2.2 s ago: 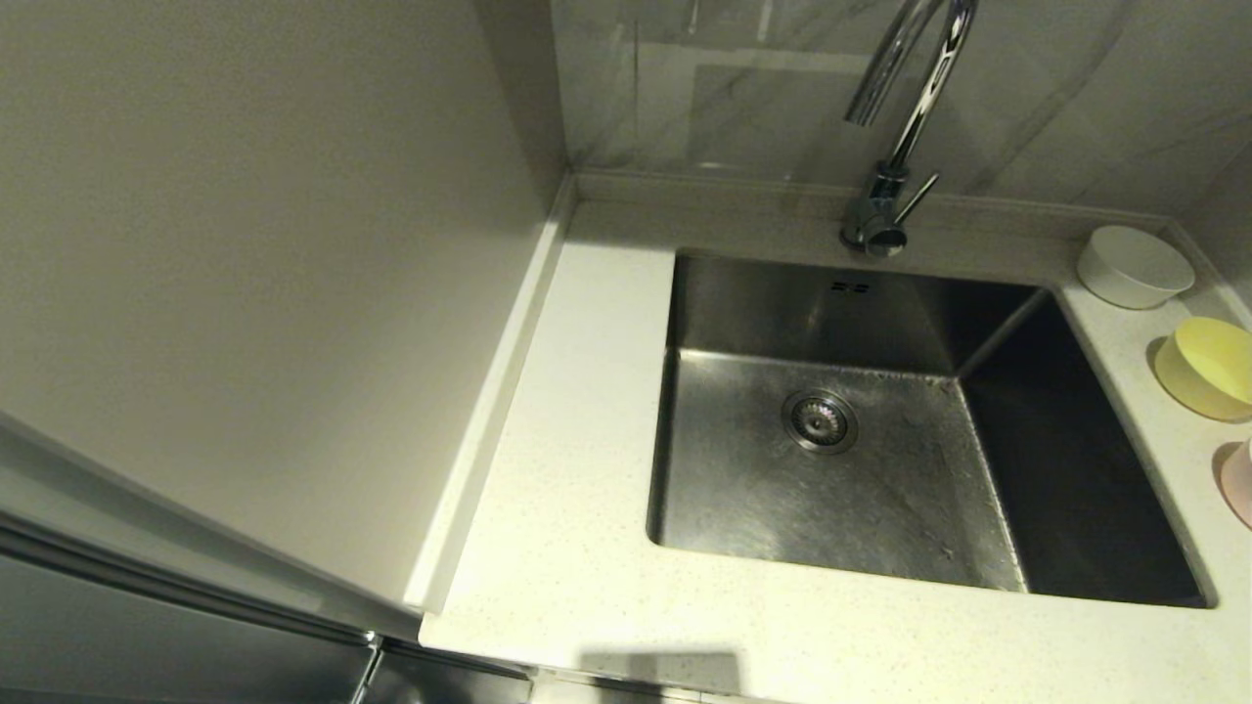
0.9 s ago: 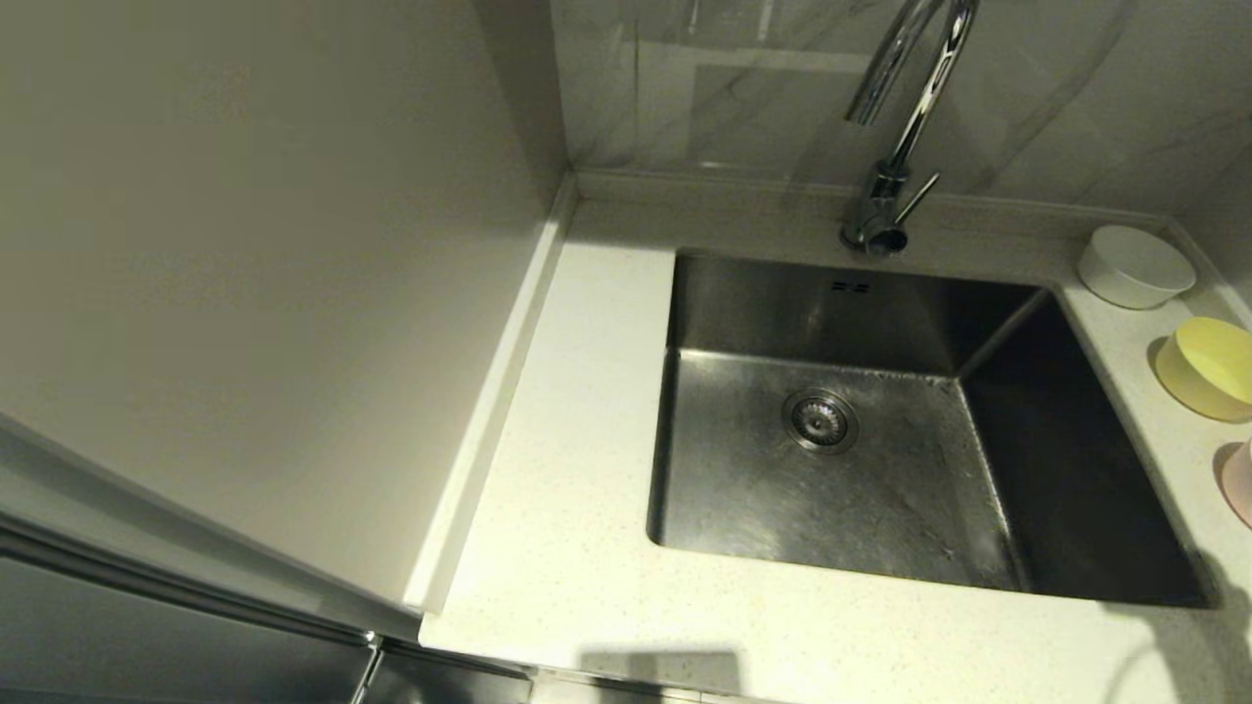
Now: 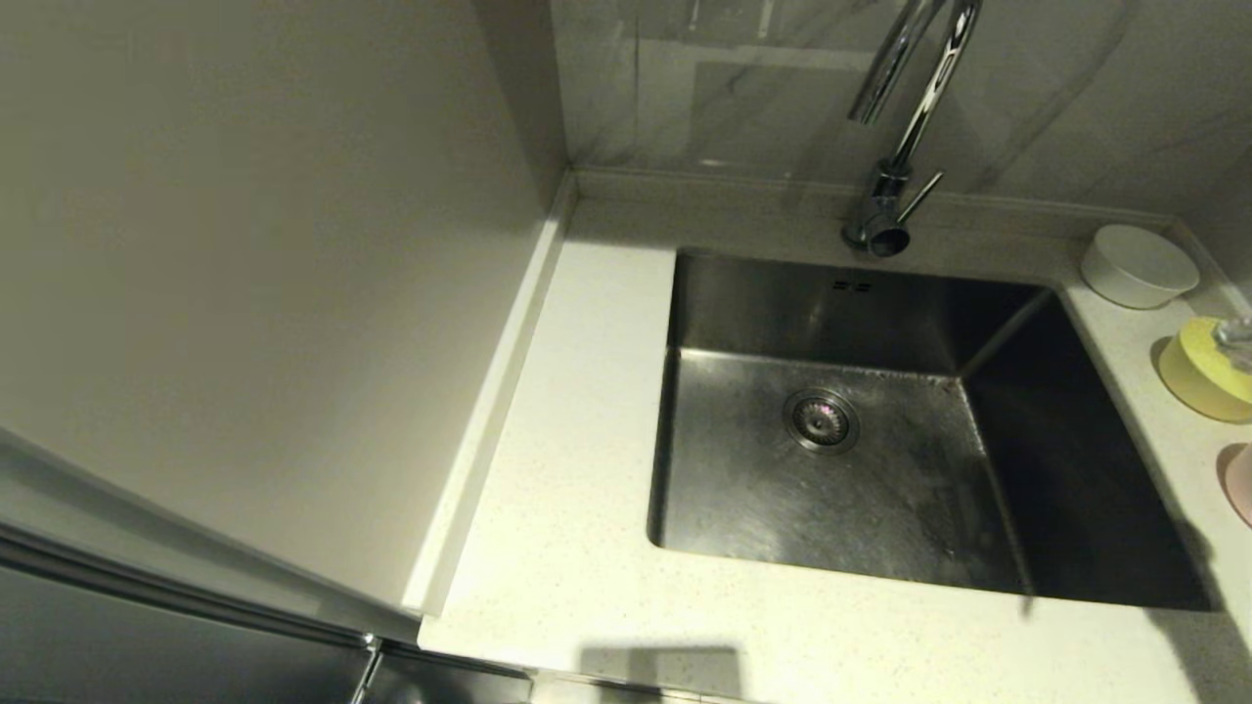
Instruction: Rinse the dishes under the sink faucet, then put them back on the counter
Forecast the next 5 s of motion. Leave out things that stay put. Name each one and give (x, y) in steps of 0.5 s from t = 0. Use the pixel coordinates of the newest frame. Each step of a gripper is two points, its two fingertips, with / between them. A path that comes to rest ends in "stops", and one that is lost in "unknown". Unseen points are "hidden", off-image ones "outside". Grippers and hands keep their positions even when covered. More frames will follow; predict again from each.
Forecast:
pink bowl: (1244, 485) (1244, 485) (1244, 485) (1244, 485) (1244, 485) (1244, 485) (1249, 492) (1243, 504) (1173, 464) (1057, 424) (969, 430)
robot's right gripper: (1225, 339)/(1228, 339) (1219, 361)/outside outside (1236, 435)/outside (1235, 439)/outside (1205, 450)/outside (1248, 477)/outside outside (1133, 439)/(1136, 439) (986, 418)/(988, 418) (905, 426)/(907, 426)

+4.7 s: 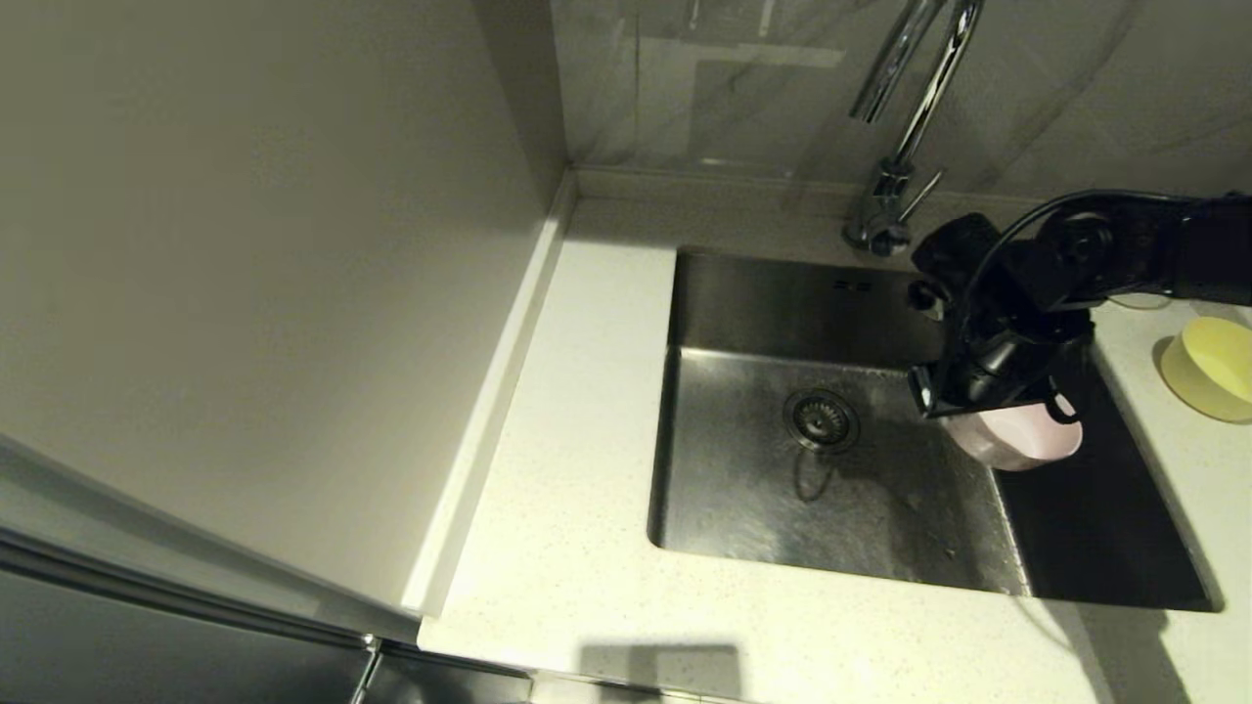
pink bowl: (1013, 420) (947, 435) (935, 451) stops
yellow bowl: (1213, 370) hidden hidden (1213, 370) (1213, 370) (1213, 370) (1213, 370) (1213, 370) (1219, 373) (1193, 355) (1033, 381)
robot's right gripper: (954, 416)/(956, 416) (897, 429)/(898, 429) (886, 433)/(921, 431) (911, 359)/(981, 357) (1079, 265)/(1186, 273) (1114, 289)/(1223, 303) (1139, 322)/(1248, 338) (1142, 341)/(1249, 357) (1180, 349)/(1203, 353) (1159, 331)/(1162, 331) (971, 353)/(973, 353)

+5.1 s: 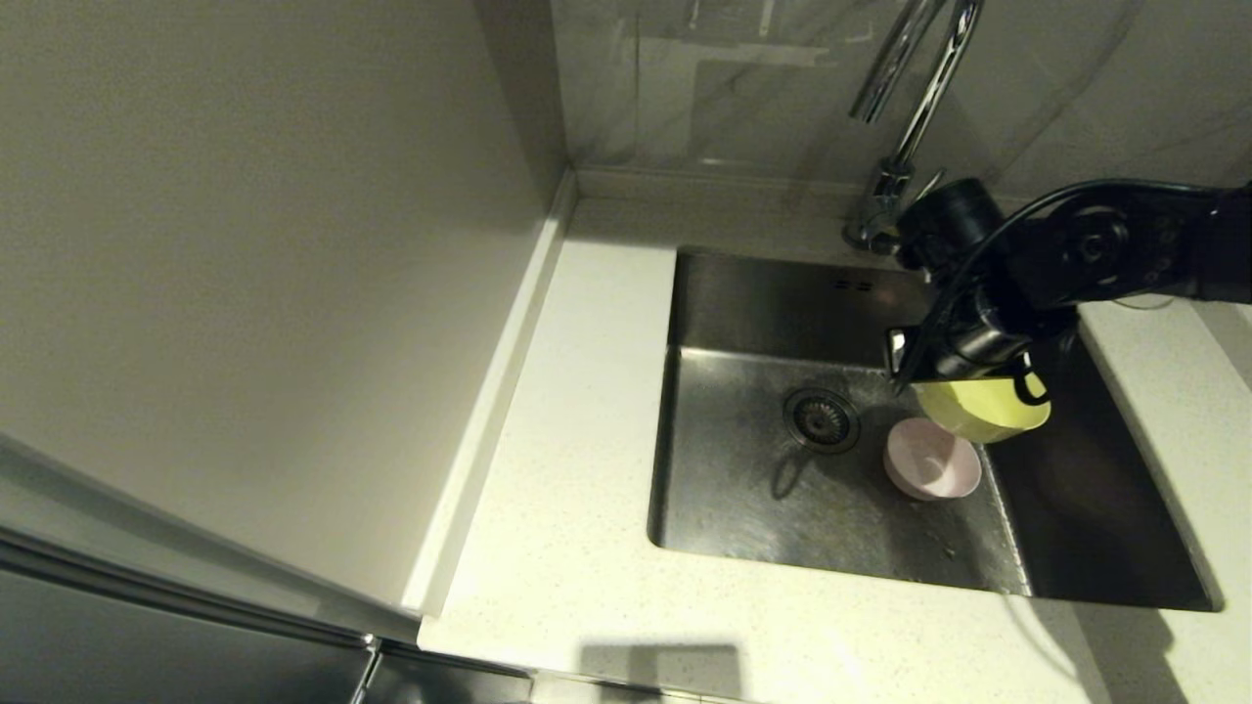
yellow bowl: (982, 391) (884, 445) (855, 459) (825, 486) (813, 504) stops
robot's right gripper: (927, 374)/(929, 374) (836, 434)/(838, 434) (810, 443)/(812, 443) (790, 459)/(809, 457) (791, 417)/(849, 415) (932, 278)/(1017, 273) (990, 218)/(1083, 203) (1064, 234)/(1164, 220) (1062, 258)/(1160, 244) (1085, 264)/(1133, 258) (1116, 255)/(1118, 255)

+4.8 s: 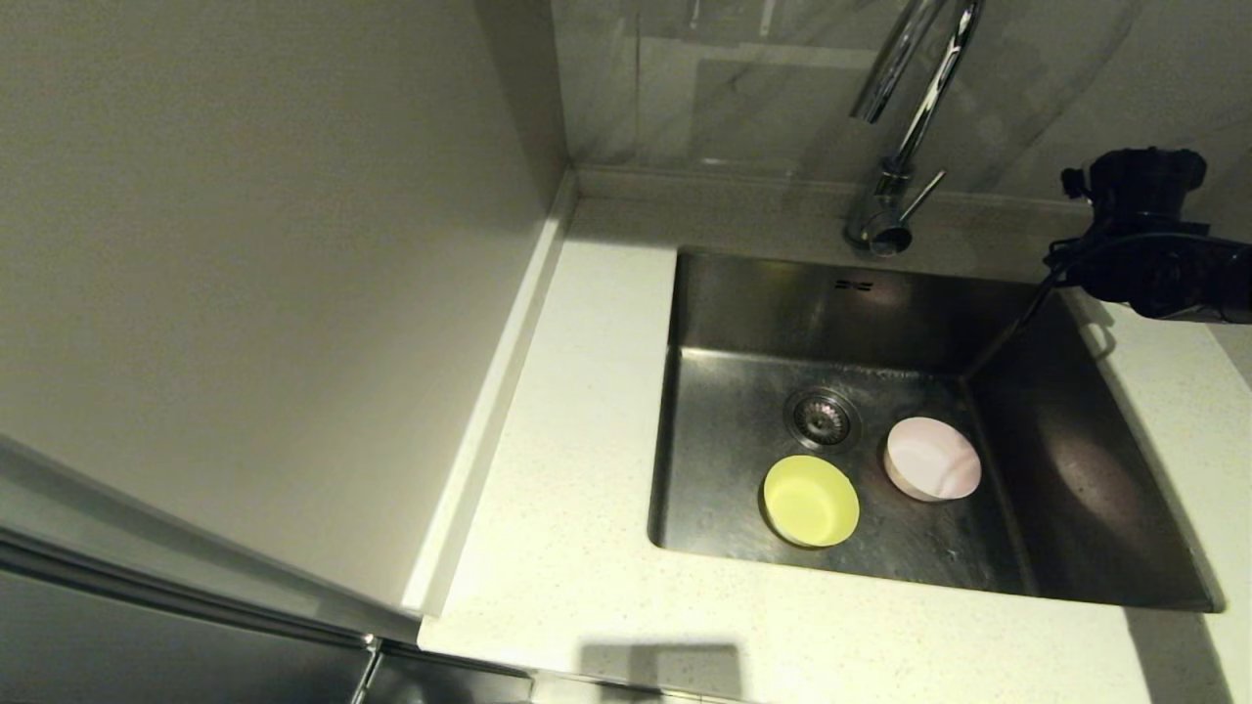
robot's right gripper: (1113, 256)/(1115, 256) (1131, 243)/(1134, 243) (1155, 226)/(1186, 221) (1124, 228)/(1203, 224) (1118, 258)/(1210, 256) (1124, 273)/(1224, 265) (1141, 258)/outside (1128, 213)/(1245, 195) (1115, 241)/(1226, 205) (1085, 243)/(1185, 209) (1128, 252)/(1187, 232)

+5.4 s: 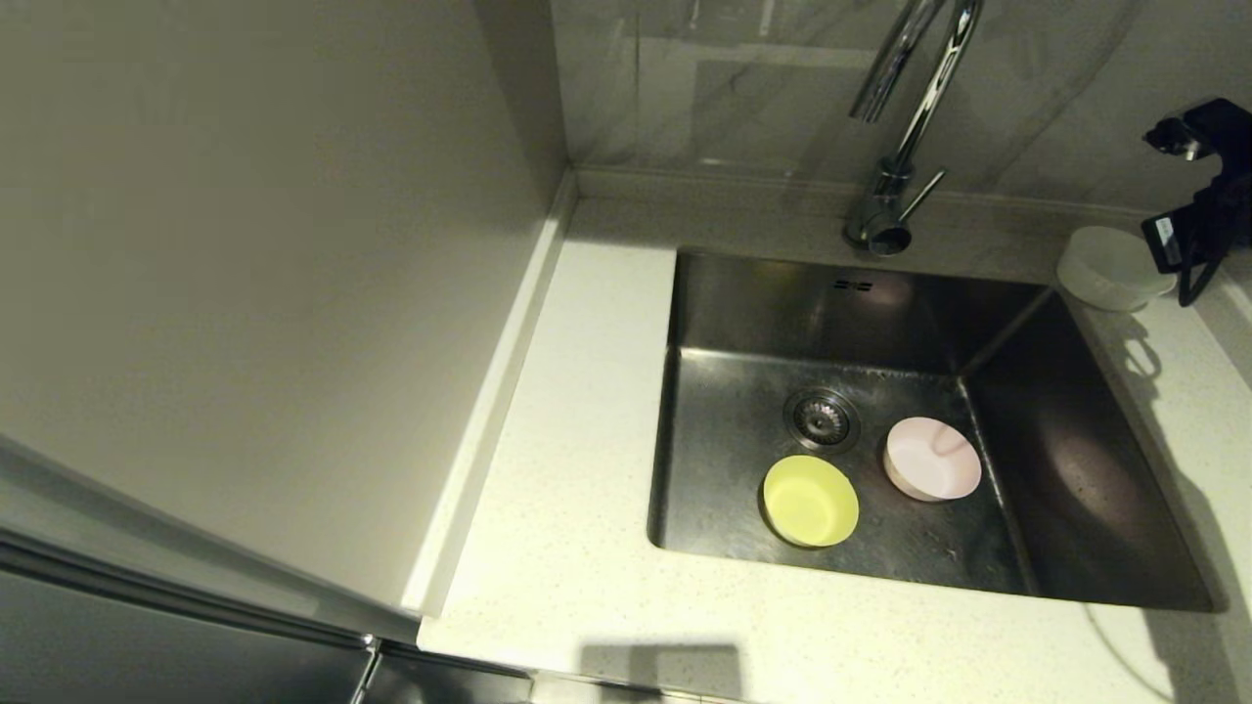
white bowl: (1115, 268) (1115, 268) (1115, 268) (1115, 268) (1121, 273) (1136, 285) stops
robot's right gripper: (1165, 244)/(1176, 241) (1090, 262)/(1155, 240) (1085, 279)/(1166, 244) (1064, 298)/(1146, 262) (1067, 298)/(1122, 274) (1097, 283)/(1099, 282) (1108, 258)/(1110, 257) (1124, 251)/(1126, 251) (1102, 264)/(1144, 250) (1063, 291)/(1138, 268) (1053, 293)/(1139, 271)

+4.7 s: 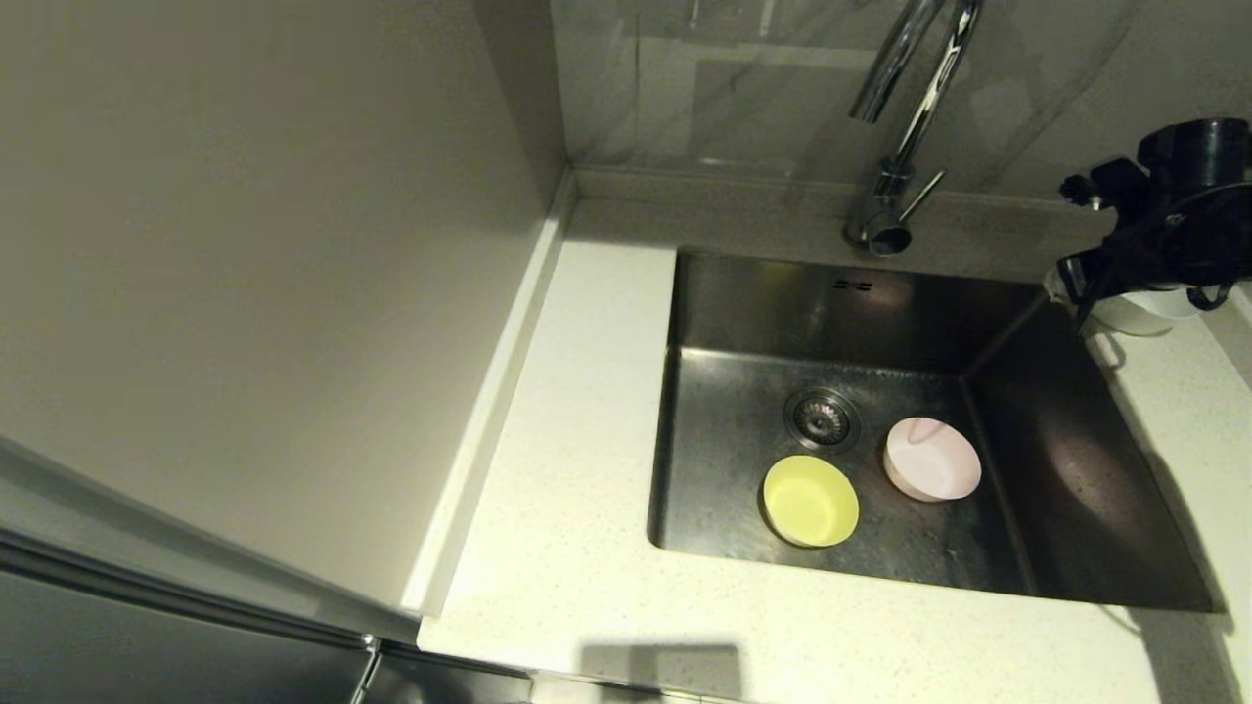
white bowl: (1140, 293) (1140, 293) (1151, 295) (1146, 291) (1083, 313) (988, 375) (909, 410) (839, 414) (826, 407) stops
robot's right gripper: (1059, 288)/(1139, 265) (1054, 297)/(1141, 274) (1079, 295)/(1119, 285) (1101, 287)/(1103, 286) (1028, 285)/(1030, 284) (945, 379)/(947, 378) (860, 388)/(862, 387) (809, 390)/(814, 388) (780, 388)/(827, 372) (878, 345)/(949, 345) (1019, 276)/(1021, 277)

